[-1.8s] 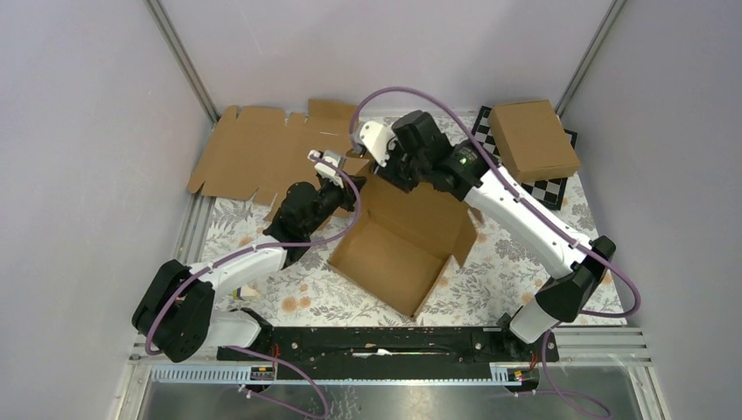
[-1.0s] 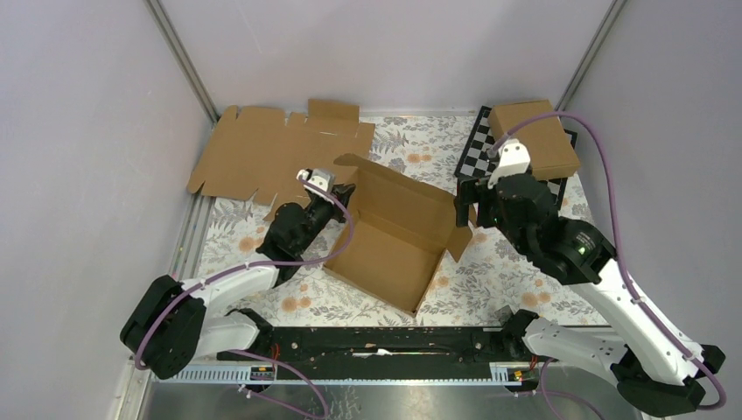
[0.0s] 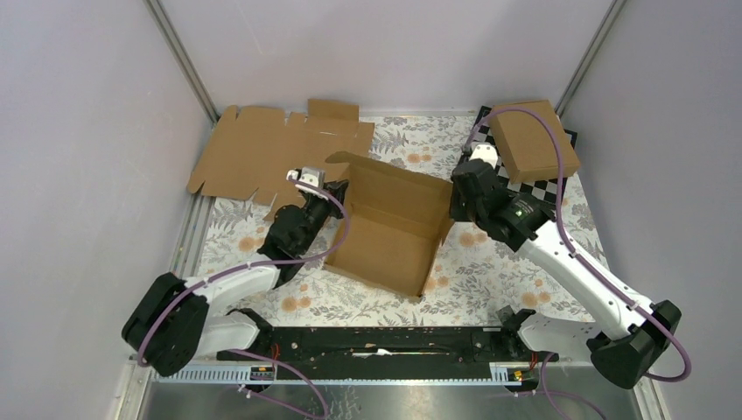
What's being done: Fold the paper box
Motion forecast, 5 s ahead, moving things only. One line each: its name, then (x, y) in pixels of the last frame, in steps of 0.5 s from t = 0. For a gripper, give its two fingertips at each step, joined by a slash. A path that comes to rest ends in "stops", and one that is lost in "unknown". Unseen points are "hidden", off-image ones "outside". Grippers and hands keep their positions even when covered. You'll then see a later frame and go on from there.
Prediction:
brown cardboard box with hinged lid: (390, 225) (400, 219) (410, 213) (415, 211) (413, 215) (410, 219) (410, 218) (414, 218) stops
robot's left gripper: (348, 180)/(348, 180) (368, 168)/(368, 168) (374, 174)/(375, 174) (376, 178)/(376, 178) (356, 206)/(377, 210) (330, 224)/(358, 229) (369, 191)/(395, 203) (370, 227)/(390, 233) (375, 223)/(395, 229) (364, 223)/(386, 229) (356, 212)/(381, 213)
robot's right gripper: (453, 203)/(453, 203) (470, 181)/(470, 181) (473, 192)/(473, 192) (472, 195)/(472, 195) (465, 215)/(465, 215) (460, 225)/(463, 225) (454, 231)/(464, 232) (444, 238)/(475, 238) (446, 212)/(480, 207) (425, 218)/(444, 219) (451, 200)/(454, 200)

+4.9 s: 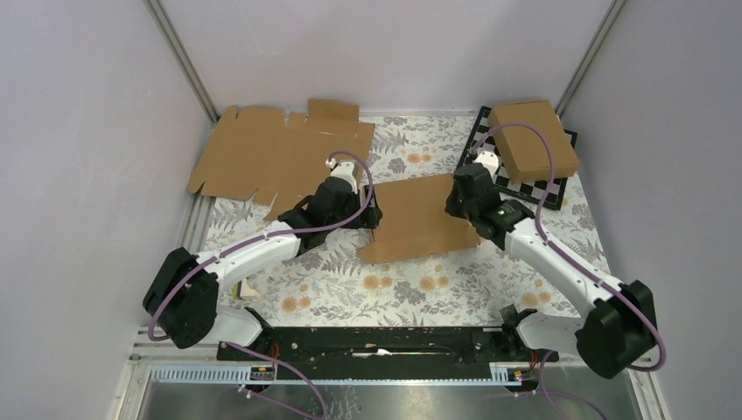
brown cardboard box with hinged lid: (419, 218) (419, 218) (420, 218) (415, 215) (408, 226) (410, 226) (408, 228) (397, 237) stops
robot's left gripper: (356, 212)/(381, 213) (357, 219)/(381, 218) (355, 216)/(377, 214) (370, 209)/(378, 210) (381, 185)/(397, 189) (349, 183)/(369, 182) (328, 223)/(348, 219) (322, 233)/(341, 226) (318, 241)/(338, 234) stops
robot's right gripper: (449, 200)/(452, 200) (460, 213)/(463, 214) (454, 196)/(475, 203) (448, 216)/(461, 219) (422, 252)/(450, 255) (435, 196)/(461, 202) (436, 198)/(458, 204) (425, 226)/(440, 232) (426, 208)/(441, 214) (427, 209)/(434, 212) (428, 213)/(430, 214)

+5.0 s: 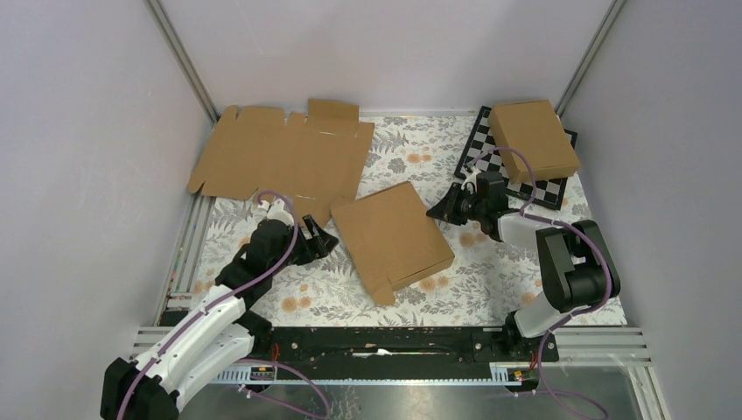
brown cardboard box with hinged lid: (393, 239) (393, 238) (394, 237) (403, 227) (417, 212) (419, 210) (417, 213) (417, 213) (420, 213) (434, 218) (443, 222)
robot's left gripper: (316, 245)/(336, 239) (323, 254)/(337, 249) (325, 260)/(336, 255) (336, 261)/(338, 260) (385, 240)/(386, 240) (407, 219)/(407, 218) (396, 235)/(397, 235) (372, 219)/(377, 218) (354, 219)/(362, 219) (339, 215)/(349, 215) (365, 232)/(378, 233)
robot's right gripper: (428, 213)/(430, 214) (429, 211)/(430, 211) (430, 209)/(431, 210) (436, 204)/(437, 205) (443, 213)/(443, 213) (428, 228)/(428, 228) (428, 235)/(428, 235) (437, 215)/(460, 216) (448, 192)/(479, 195) (455, 182)/(487, 187) (455, 195)/(488, 201)

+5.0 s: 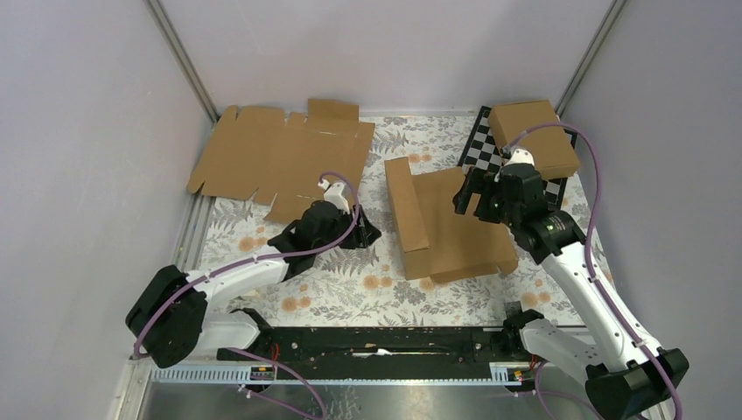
brown cardboard box with hinged lid: (443, 222) (443, 222) (442, 222) (435, 225) (425, 228) (415, 236) (410, 237) (409, 237) (409, 237) (404, 223) (403, 206)
robot's left gripper: (366, 231)/(380, 232) (370, 202)/(396, 200) (382, 204)/(407, 201) (379, 210)/(403, 207) (320, 208)/(341, 197) (322, 234)/(342, 222) (321, 231)/(342, 220) (317, 239)/(341, 226) (318, 239)/(342, 225) (318, 234)/(343, 223) (333, 188)/(358, 185)
robot's right gripper: (456, 198)/(488, 204) (467, 202)/(490, 215) (419, 215)/(438, 218) (418, 228)/(433, 229) (376, 246)/(393, 239) (368, 246)/(394, 234) (458, 207)/(488, 215) (481, 237)/(503, 258) (488, 267)/(500, 288) (499, 246)/(499, 246) (488, 219)/(488, 219)

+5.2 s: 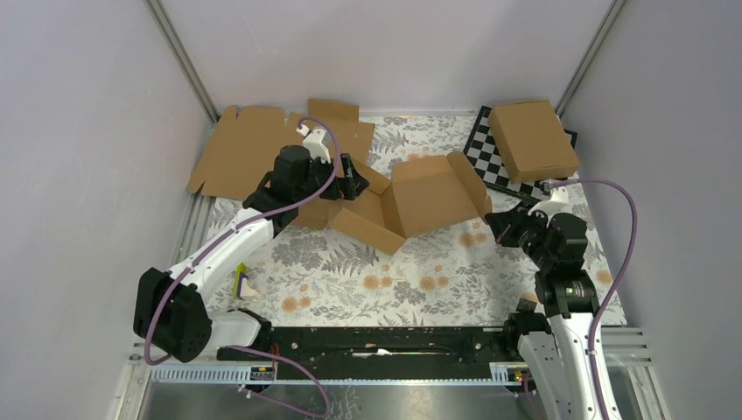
brown cardboard box with hinged lid: (406, 202) (403, 211) (397, 223) (397, 222) (397, 219) (395, 221) (392, 227) (393, 223) (392, 220) stops
robot's left gripper: (343, 181)/(369, 183) (340, 241)/(364, 242) (333, 193)/(359, 195) (334, 179)/(361, 187) (340, 182)/(361, 192) (352, 182)/(355, 184) (357, 181)/(358, 182) (371, 178)/(374, 180) (331, 169)/(354, 172) (341, 173)/(349, 175) (351, 177)/(352, 178)
robot's right gripper: (486, 214)/(486, 214) (465, 204)/(465, 204) (455, 220)/(455, 220) (459, 215)/(459, 215) (460, 210)/(460, 210) (445, 217)/(467, 213) (441, 221)/(464, 219) (437, 235)/(452, 233) (449, 222)/(452, 222) (445, 219)/(451, 219) (434, 212)/(440, 212)

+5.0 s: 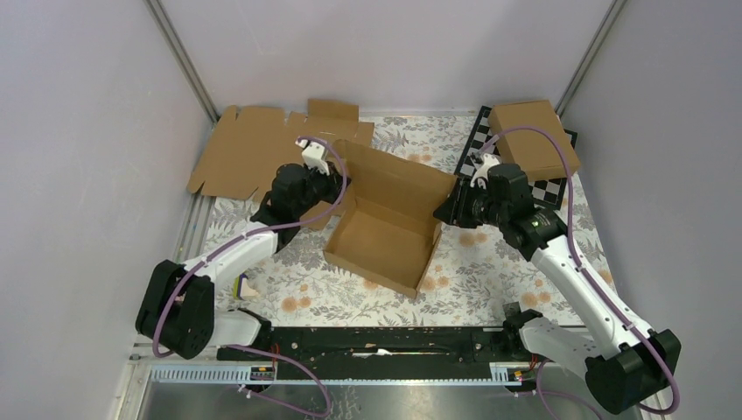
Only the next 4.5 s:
brown cardboard box with hinged lid: (388, 218) (381, 242) (389, 253) (396, 258) (398, 254) (400, 252) (397, 253) (391, 256) stops
robot's left gripper: (350, 178)/(352, 179) (347, 206)/(347, 206) (351, 213)/(352, 213) (331, 236)/(354, 237) (300, 250)/(327, 236) (301, 247)/(328, 235) (321, 261)/(346, 254) (323, 260)/(347, 254) (318, 255)/(344, 248) (312, 251)/(337, 242)
robot's right gripper: (434, 213)/(440, 214) (427, 243)/(450, 237) (420, 247)/(437, 230) (383, 271)/(403, 255) (383, 275)/(405, 262) (410, 226)/(437, 222) (442, 228)/(468, 236) (429, 249)/(449, 256) (426, 250)/(445, 256) (426, 242)/(441, 248)

